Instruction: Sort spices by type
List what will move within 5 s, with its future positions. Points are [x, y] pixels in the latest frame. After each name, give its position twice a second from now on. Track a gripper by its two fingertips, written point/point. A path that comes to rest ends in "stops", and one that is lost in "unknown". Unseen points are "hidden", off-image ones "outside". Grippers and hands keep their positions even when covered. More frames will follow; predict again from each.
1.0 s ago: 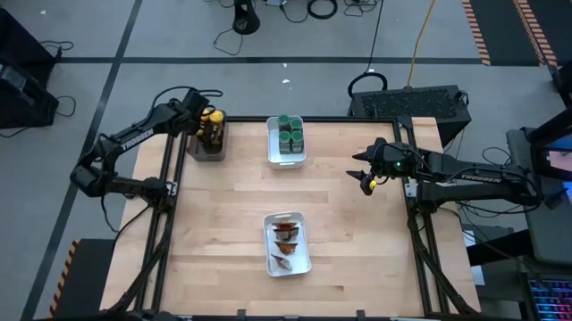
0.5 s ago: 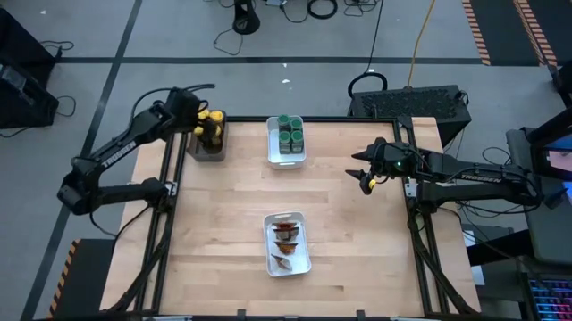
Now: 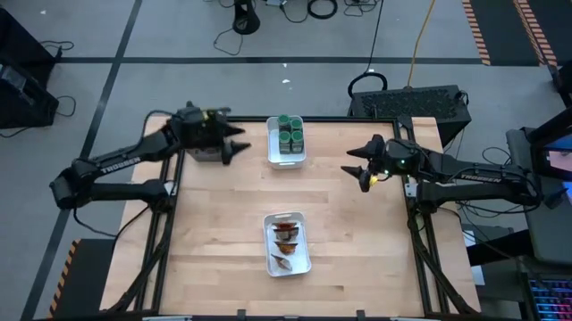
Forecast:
robot's left gripper: [245, 130]/[250, 144] [262, 158]/[259, 179] [250, 151]/[249, 171] [235, 161]/[235, 173] [234, 173]/[234, 175] [228, 177]/[227, 177] stops
robot's right gripper: [341, 167]/[347, 154] [333, 161]/[338, 148] [339, 155]/[340, 154] [350, 164]/[350, 164] [352, 170]/[352, 170] [356, 171]/[356, 171] [354, 180]/[354, 180] stops

